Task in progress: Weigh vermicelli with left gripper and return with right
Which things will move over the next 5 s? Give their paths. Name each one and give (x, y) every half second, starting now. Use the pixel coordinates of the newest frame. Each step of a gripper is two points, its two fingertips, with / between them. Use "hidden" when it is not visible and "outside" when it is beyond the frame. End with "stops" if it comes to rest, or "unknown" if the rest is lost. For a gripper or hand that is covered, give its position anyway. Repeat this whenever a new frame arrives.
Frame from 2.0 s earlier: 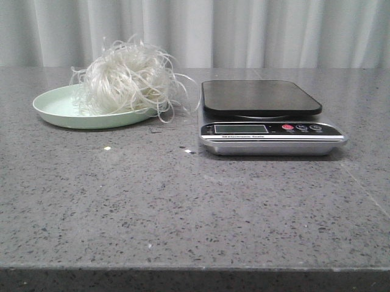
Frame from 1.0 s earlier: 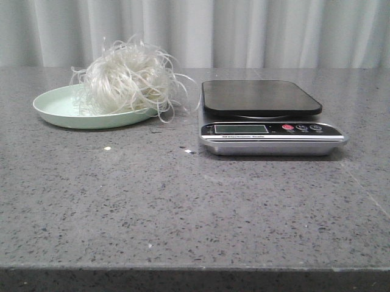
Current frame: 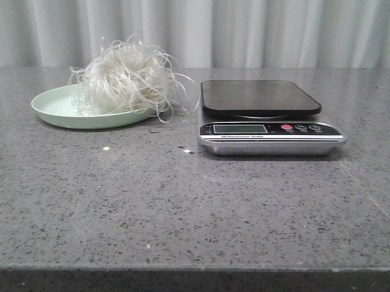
white vermicelli bundle: (127, 79) (127, 79) (127, 79) (128, 80) (129, 81) (132, 83) (129, 80) (122, 65) (180, 44) (253, 31) (266, 38)
left gripper: outside outside outside outside (86, 65)/(133, 58) (97, 79)/(137, 73) (100, 76)/(131, 71) (98, 54)/(120, 51) (155, 28)/(177, 23) (226, 11)/(249, 7) (236, 15)/(264, 9)

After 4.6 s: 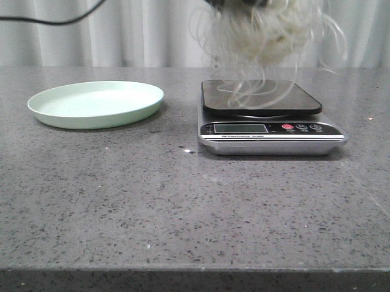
white vermicelli bundle: (266, 29) (267, 40) (267, 52) (268, 63) stops
left gripper: (239, 9)/(261, 4) (235, 16)/(265, 10) (231, 23)/(269, 15) (227, 30)/(272, 21) outside outside outside outside outside outside outside

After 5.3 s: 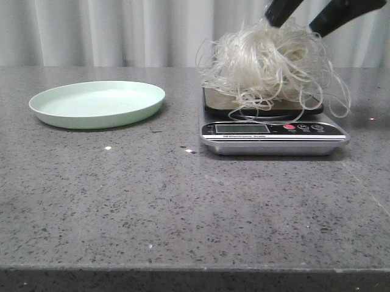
white vermicelli bundle: (268, 63) (266, 66) (264, 69) (248, 27) (190, 1) (106, 19) (98, 53) (100, 63) (109, 75) (113, 78) (114, 79)
right gripper: (272, 24)/(315, 32) (268, 40)/(304, 47) (263, 55)/(294, 61) outside outside outside (92, 24)/(117, 32) (95, 37)/(120, 45) (90, 28)/(121, 39) outside outside

